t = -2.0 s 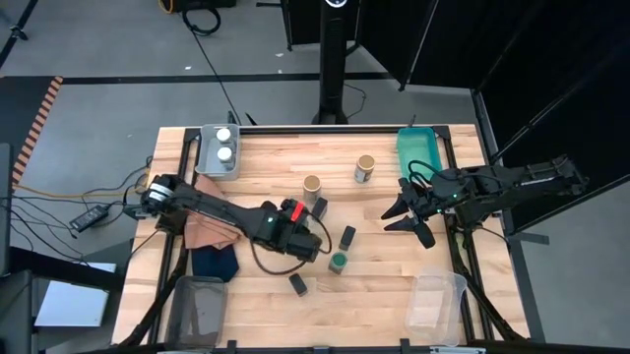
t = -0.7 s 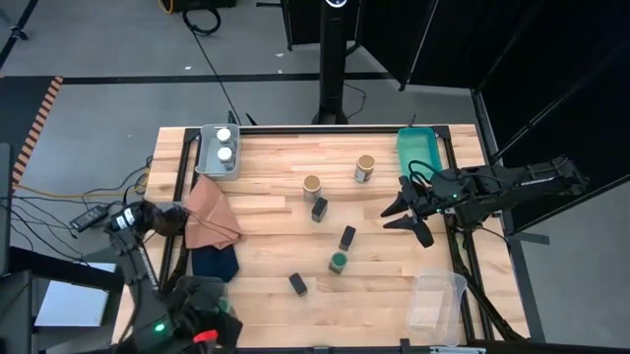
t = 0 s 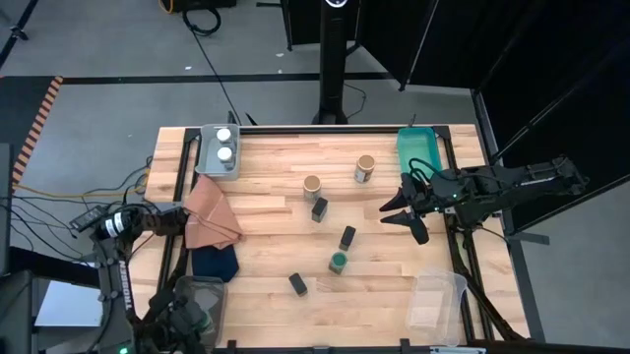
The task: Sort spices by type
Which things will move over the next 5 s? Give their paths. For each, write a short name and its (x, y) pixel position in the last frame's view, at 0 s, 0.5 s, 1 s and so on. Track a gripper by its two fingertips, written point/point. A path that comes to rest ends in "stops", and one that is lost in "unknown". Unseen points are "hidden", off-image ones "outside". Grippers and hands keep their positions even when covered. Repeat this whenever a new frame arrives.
green-lidded spice jar: (204, 322) (206, 314) (208, 306) (211, 299) hidden hidden hidden (211, 299) stops
robot's left gripper: (197, 314)/(203, 326) (194, 302)/(204, 310) (201, 291)/(211, 299) (203, 293)/(214, 302) (199, 291)/(214, 304) (225, 285)/(241, 298) (287, 244)/(300, 262) (336, 225)/(340, 247) (347, 244)/(346, 266) (349, 252)/(347, 272) (346, 253)/(345, 272)

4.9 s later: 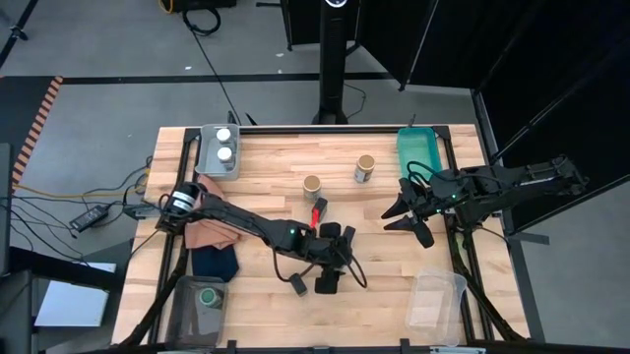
green-lidded spice jar: hidden hidden hidden hidden (277, 285) (238, 306) (209, 317) (197, 319) (199, 319) (203, 319) (207, 321)
robot's left gripper: (346, 254)/(345, 272) (343, 250)/(342, 268) (342, 250)/(343, 263) (322, 243)/(327, 257) (273, 269)/(280, 282) (236, 293)/(243, 307) (206, 305)/(213, 318) (188, 307)/(196, 320) (190, 308)/(198, 320) (199, 308)/(209, 319) (203, 310)/(213, 323)
robot's right gripper: (384, 229)/(382, 219) (384, 229)/(382, 219) (384, 227)/(381, 217) (384, 227)/(382, 217) (384, 227)/(382, 217) (381, 221)/(380, 211) (380, 215)/(380, 205) (379, 210)/(379, 201) stops

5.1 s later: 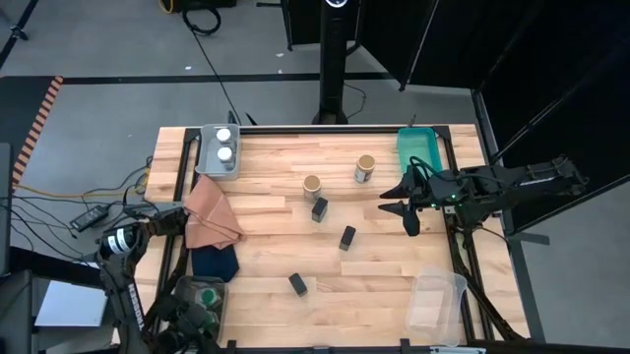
dark rectangular spice tin: (348, 238) (348, 238) (348, 238) (348, 238) (348, 238) (348, 238) (348, 238) (348, 236) (387, 242) (421, 262) (437, 278)
robot's left gripper: (203, 310)/(215, 324) (201, 310)/(216, 327) (220, 305)/(235, 321) (250, 282)/(266, 300) (255, 276)/(271, 294) (256, 275)/(272, 293) (259, 269)/(276, 287) (263, 263)/(279, 281) (274, 239)/(291, 257) (279, 226)/(296, 242) (280, 221)/(298, 236)
robot's right gripper: (378, 207)/(379, 198) (378, 208)/(379, 198) (375, 218)/(374, 207) (361, 249)/(355, 232) (353, 247)/(343, 230) (357, 250)/(344, 237) (353, 242)/(348, 236) (353, 239)/(350, 232) (393, 238)/(392, 229) (428, 265)/(428, 256) (445, 279)/(447, 270)

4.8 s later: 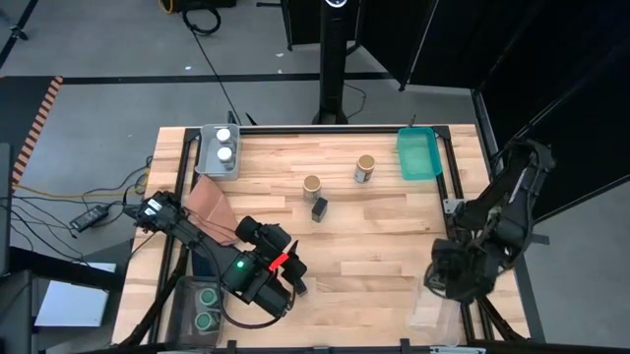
robot's left gripper: (279, 224)/(297, 240) (281, 218)/(299, 233) (281, 218)/(299, 233) (281, 218)/(299, 233) (281, 218)/(299, 233) (281, 218)/(299, 233) (279, 222)/(296, 238) (297, 256)/(291, 279) (303, 279)/(291, 298) (309, 276)/(297, 293) (308, 274)/(298, 287)
robot's right gripper: (442, 280)/(443, 272) (441, 282)/(444, 274) (437, 284)/(440, 275) (434, 285)/(437, 275) (434, 285)/(436, 275) (433, 288)/(436, 275) (437, 284)/(439, 270) (430, 270)/(432, 255) stops

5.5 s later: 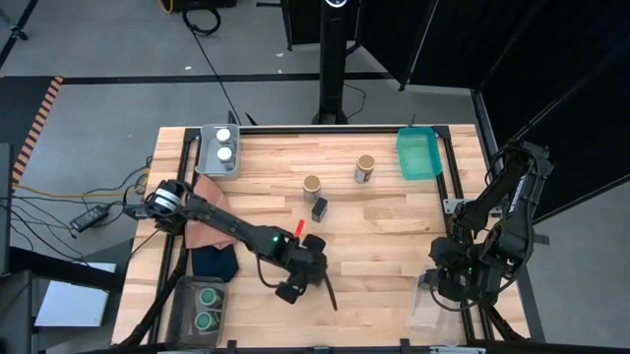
dark rectangular spice tin: hidden hidden hidden (361, 237) (362, 237) (362, 236) (362, 236) (362, 236) (362, 236) (375, 235) (397, 245)
robot's left gripper: (316, 272)/(311, 281) (337, 247)/(335, 256) (355, 231)/(356, 240) (360, 229)/(360, 238) (361, 228)/(362, 237) (363, 227)/(363, 237) (363, 227)/(364, 236) (364, 225)/(364, 237) (364, 222)/(365, 242) (363, 223)/(364, 245) (360, 224)/(361, 245)
robot's right gripper: (428, 271)/(430, 257) (410, 252)/(414, 238) (383, 241)/(388, 222) (371, 243)/(373, 223) (366, 244)/(367, 225) (364, 241)/(365, 223) (365, 236)/(365, 227) (365, 236)/(366, 227) (365, 237)/(366, 228) (375, 234)/(376, 225) (400, 240)/(404, 231)

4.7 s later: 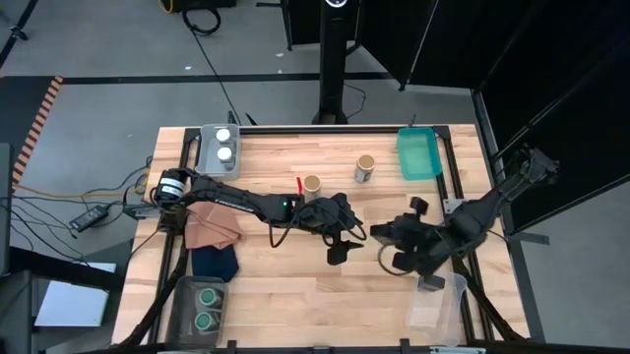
dark rectangular spice tin: (383, 234) (406, 253) (367, 288) (360, 288) (352, 287) (346, 287) stops
robot's left gripper: (363, 223)/(363, 245) (360, 224)/(360, 245) (359, 222)/(361, 243) (332, 226)/(334, 245) (313, 249)/(304, 268) (342, 251)/(328, 269) (350, 255)/(336, 271) (315, 225)/(311, 249) (290, 207)/(292, 232) (280, 209)/(282, 234) (281, 208)/(282, 233)
robot's right gripper: (386, 234)/(388, 225) (409, 250)/(412, 242) (427, 271)/(427, 268) (422, 273)/(425, 261) (407, 270)/(409, 249) (407, 273)/(409, 251) (408, 274)/(410, 252) (371, 262)/(368, 241) (359, 273)/(347, 256) (354, 284)/(338, 273) (359, 290)/(339, 285)

